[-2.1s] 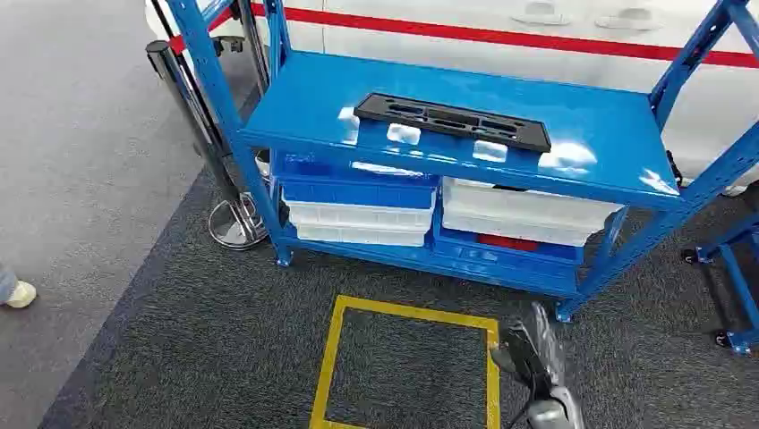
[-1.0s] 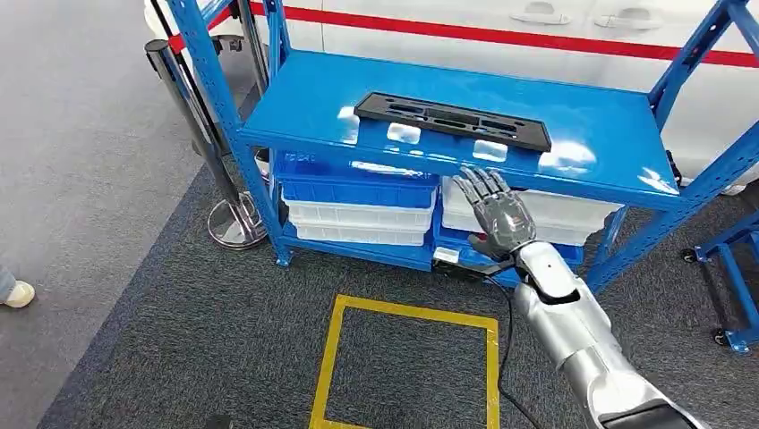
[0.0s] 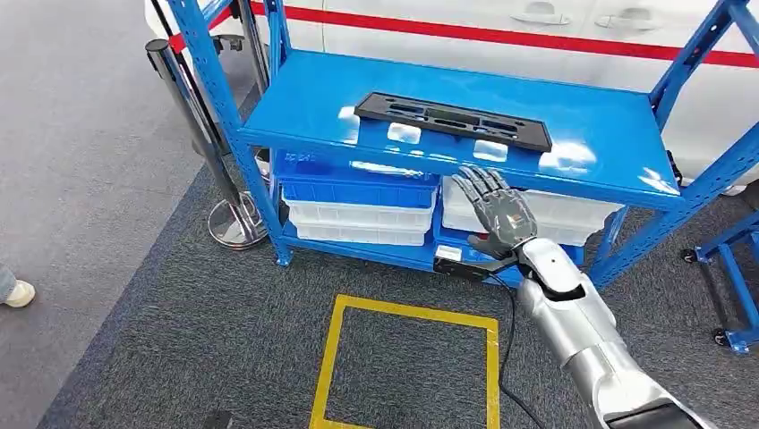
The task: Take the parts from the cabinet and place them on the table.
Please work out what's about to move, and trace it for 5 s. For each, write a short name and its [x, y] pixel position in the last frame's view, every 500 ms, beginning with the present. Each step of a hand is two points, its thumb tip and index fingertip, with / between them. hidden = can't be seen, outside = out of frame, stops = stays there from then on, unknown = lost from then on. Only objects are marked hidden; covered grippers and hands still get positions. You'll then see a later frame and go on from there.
black license plate bracket: [453, 122] [454, 123] [453, 122] [449, 122] [461, 126] [459, 128] [475, 140] [478, 155] [490, 174] [499, 191] [511, 194]
right robot hand: [468, 238]/[453, 177] [477, 238]/[463, 176] [480, 242]/[467, 179] [482, 247]/[468, 185] [482, 246]/[468, 185] [486, 246]/[472, 183] [489, 249]/[476, 185] [494, 248]/[480, 183] [491, 248]/[477, 182] [487, 248]/[472, 182] [482, 251]/[470, 188]

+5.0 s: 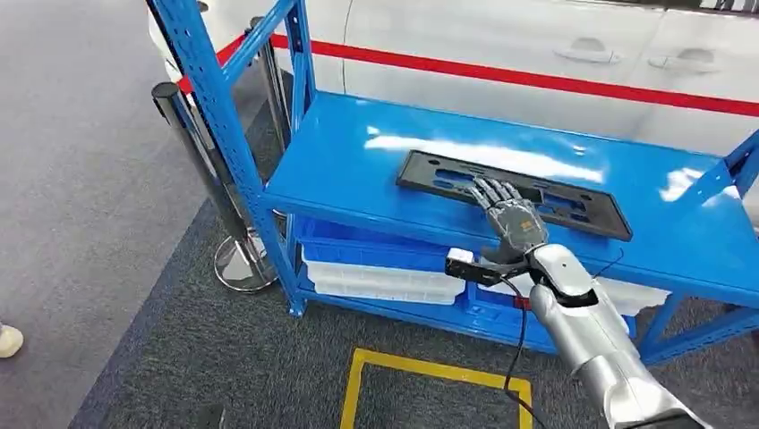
black license plate bracket: [511, 194] [503, 192] [500, 191] [497, 191] [497, 192] [497, 193] [500, 194] [496, 196] [493, 195] [502, 193] [505, 195]
right robot hand: [482, 251]/[470, 188] [491, 237]/[480, 193] [482, 220]/[470, 173] [473, 204]/[459, 153] [465, 200]/[449, 147] [457, 197]/[439, 141] [463, 206]/[447, 158] [471, 207]/[460, 164] [473, 205]/[463, 165] [477, 201]/[468, 167] [478, 199]/[468, 168]

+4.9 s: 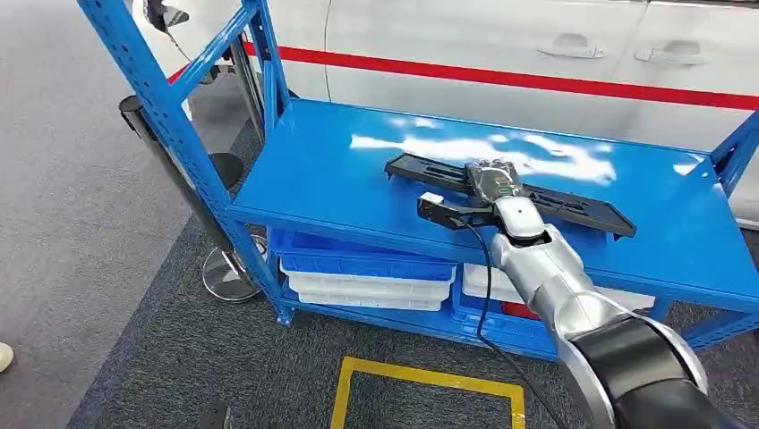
black license plate bracket: [505, 194] [504, 199] [504, 193] [491, 177] [485, 167] [476, 159] [467, 156] [459, 153] [449, 132] [443, 109] [445, 113]
right robot hand: [478, 199]/[468, 167] [477, 200]/[467, 169] [473, 191]/[464, 166] [464, 178]/[454, 153] [461, 165]/[452, 145] [464, 153]/[461, 135] [470, 147]/[475, 129] [476, 142]/[489, 123] [481, 122]/[499, 105] [485, 88]/[506, 79] [487, 86]/[510, 80]

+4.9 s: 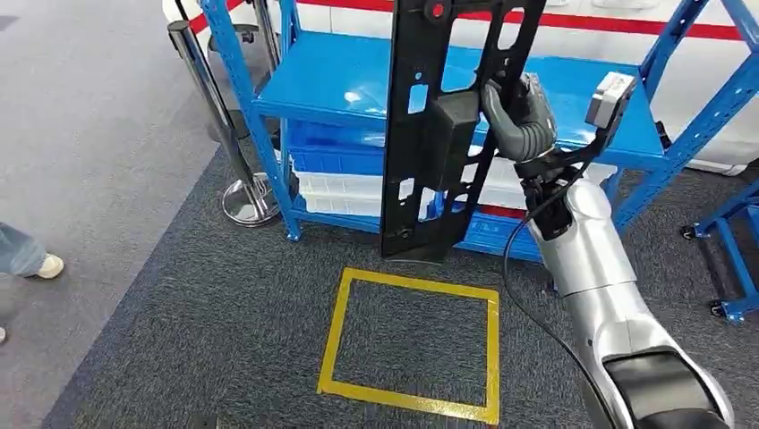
black license plate bracket: [446, 114] [445, 112] [454, 119] [456, 110] [460, 113] [464, 116] [471, 121] [482, 128] [498, 129] [489, 127] [491, 121]
right robot hand: [487, 87]/[510, 81] [488, 84]/[511, 78] [491, 90]/[515, 82] [495, 89]/[520, 79] [498, 93]/[524, 82] [501, 98]/[528, 86] [507, 105]/[534, 92] [518, 116]/[544, 104] [534, 120]/[561, 110] [528, 116]/[555, 104] [530, 109]/[557, 98]

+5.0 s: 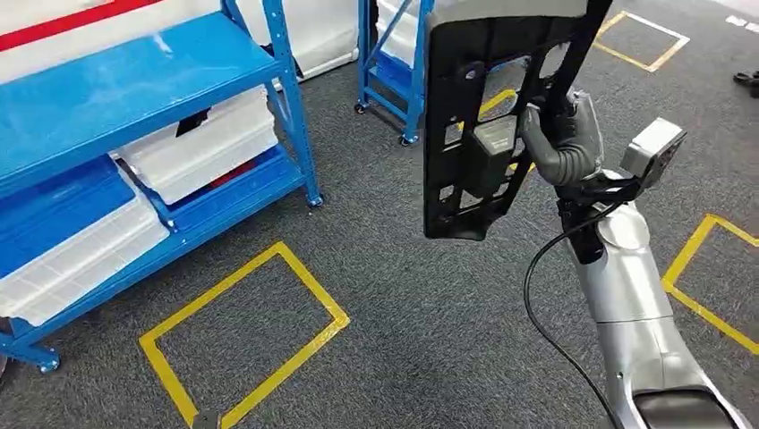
black license plate bracket: [491, 121] [492, 123] [494, 119] [497, 119] [501, 124] [501, 126] [497, 126] [494, 125] [504, 127] [508, 123] [514, 126]
right robot hand: [530, 109]/[557, 98] [530, 111]/[558, 100] [532, 105]/[561, 95] [535, 105]/[564, 93] [538, 110]/[567, 97] [537, 112]/[567, 99] [533, 112]/[562, 99] [532, 113]/[560, 99] [542, 116]/[570, 104] [544, 111]/[573, 101] [550, 114]/[579, 103]

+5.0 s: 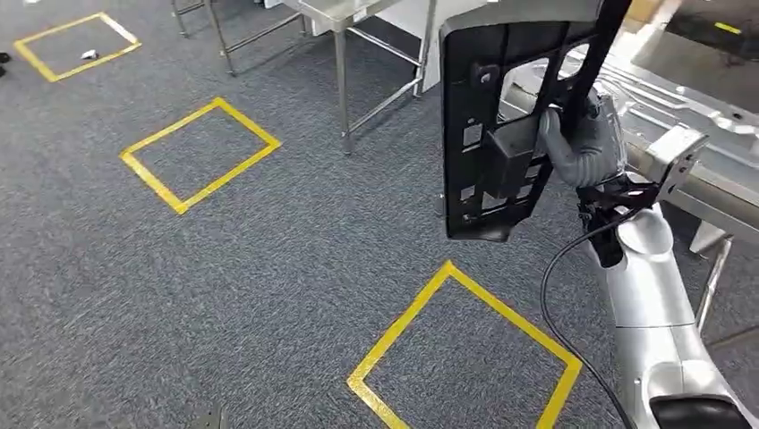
black license plate bracket: [514, 126] [516, 130] [515, 125] [513, 125] [512, 124] [507, 125] [508, 118] [477, 119] [472, 122] [459, 119] [436, 109]
right robot hand: [550, 114]/[579, 103] [550, 120]/[579, 108] [552, 119]/[580, 108] [548, 117]/[577, 105] [547, 116]/[576, 104] [539, 111]/[566, 99] [529, 95]/[540, 80] [504, 97]/[499, 78] [495, 102]/[489, 81] [480, 101]/[474, 78] [464, 91]/[458, 69]

